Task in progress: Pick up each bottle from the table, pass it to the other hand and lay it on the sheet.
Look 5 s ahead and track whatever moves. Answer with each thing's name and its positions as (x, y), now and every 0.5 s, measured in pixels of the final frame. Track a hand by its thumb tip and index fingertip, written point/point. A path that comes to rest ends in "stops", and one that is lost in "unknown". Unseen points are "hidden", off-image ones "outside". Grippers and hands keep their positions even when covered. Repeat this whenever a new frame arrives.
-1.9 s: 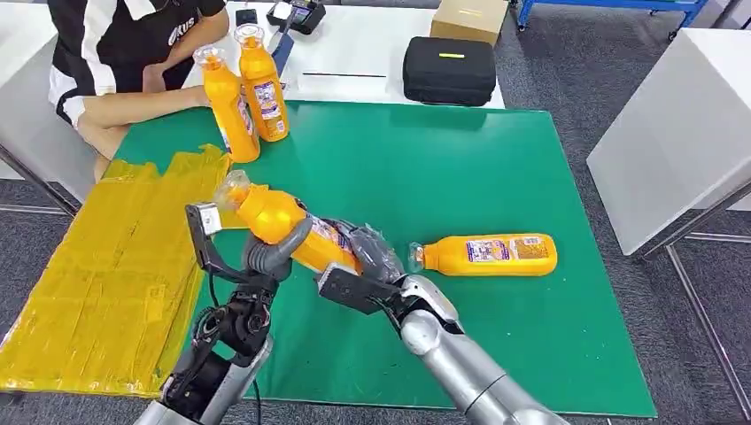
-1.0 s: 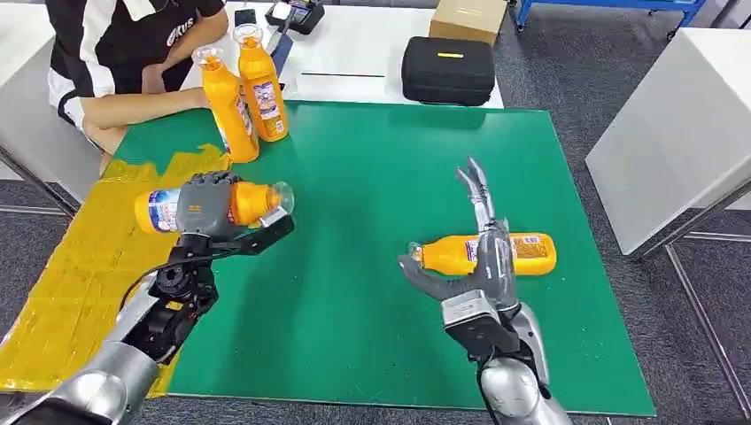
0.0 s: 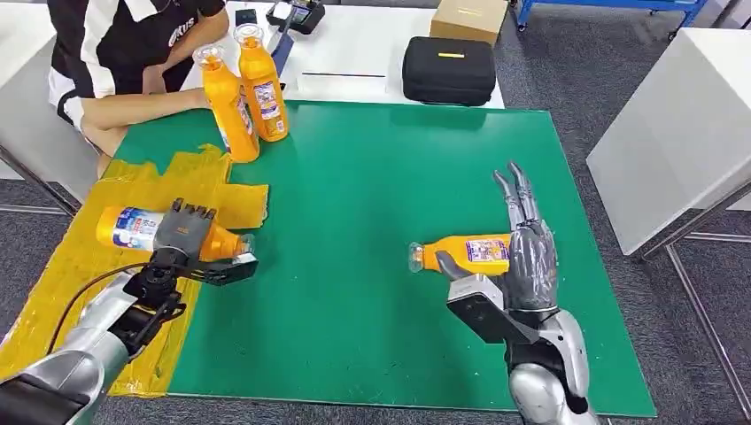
orange detergent bottle: (171, 234) (177, 235) (183, 236) (184, 236) (184, 237) (178, 219) (161, 173) (145, 127) (196, 89) (235, 69) (233, 69)
orange detergent bottle: (486, 255) (486, 255) (486, 255) (485, 254) (485, 254) (485, 244) (485, 219) (486, 195) (480, 174) (436, 164) (330, 187)
left robot hand: (212, 250)/(212, 210) (234, 240)/(245, 185) (255, 230)/(277, 159) (266, 235)/(280, 153) (275, 244)/(275, 151) (282, 251)/(274, 155) (285, 252)/(277, 167) (289, 253)/(281, 178) (297, 252)/(291, 181) (303, 248)/(298, 180) (304, 237)/(295, 174)
right robot hand: (440, 254)/(496, 175) (456, 261)/(492, 194) (472, 269)/(487, 213) (483, 269)/(492, 219) (494, 268)/(500, 221) (499, 262)/(506, 217) (495, 249)/(508, 205) (492, 235)/(511, 193) (473, 218)/(502, 177) (423, 213)/(457, 169) (336, 241)/(359, 189)
human hand on the left: (216, 88)/(229, 97) (216, 88)/(229, 97) (217, 88)/(230, 97) (217, 88)/(230, 97) (217, 88)/(230, 97) (203, 90)/(213, 104) (168, 93)/(171, 122) (134, 97)/(129, 140) (179, 86)/(182, 114) (213, 71)/(224, 86) (212, 67)/(224, 80)

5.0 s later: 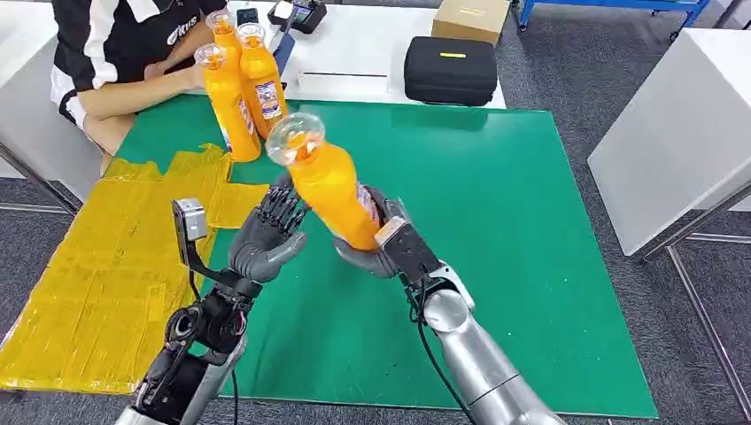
orange detergent bottle: (330, 187) (309, 193) (304, 195) (301, 203) (299, 215) (298, 228) (297, 236) (298, 240) (299, 242) (300, 245) (295, 235)
left robot hand: (304, 237)/(295, 174) (302, 231)/(287, 181) (302, 232)/(287, 184) (304, 234)/(287, 189) (306, 236)/(288, 194) (308, 239)/(288, 199) (311, 239)/(290, 201) (313, 239)/(294, 200) (315, 241)/(298, 199) (317, 243)/(302, 199) (313, 234)/(299, 191)
right robot hand: (336, 241)/(359, 189) (310, 251)/(337, 200) (305, 254)/(332, 202) (302, 261)/(328, 210) (300, 272)/(325, 221) (299, 283)/(323, 233) (298, 290)/(322, 240) (299, 294)/(323, 243) (299, 296)/(324, 245) (300, 299)/(325, 246) (301, 301)/(322, 236)
human hand on the left: (212, 67)/(224, 80) (217, 85)/(229, 95) stops

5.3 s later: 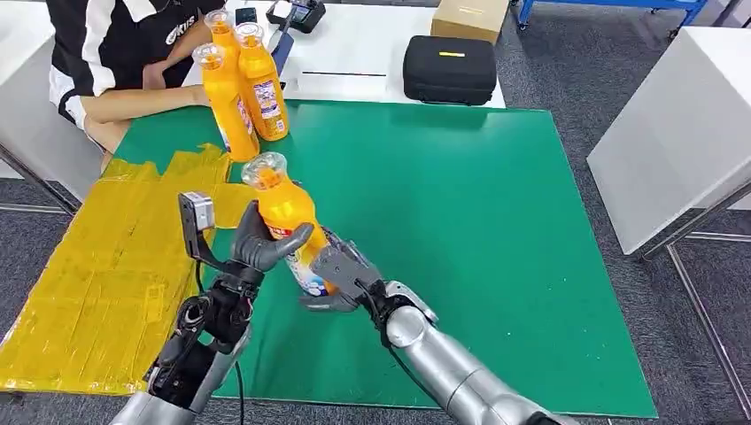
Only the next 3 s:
orange detergent bottle: (291, 228) (259, 215) (189, 191) (195, 215) (177, 242) (192, 222) (195, 216)
left robot hand: (311, 228)/(296, 186) (284, 213)/(259, 174) (236, 208)/(223, 154) (237, 234)/(246, 194) (224, 257)/(231, 224) (231, 242)/(237, 210) (228, 223)/(212, 164)
right robot hand: (302, 302)/(319, 228) (313, 267)/(350, 184) (349, 244)/(415, 163) (383, 252)/(455, 171) (400, 261)/(471, 189) (405, 259)/(472, 193) (407, 260)/(472, 197)

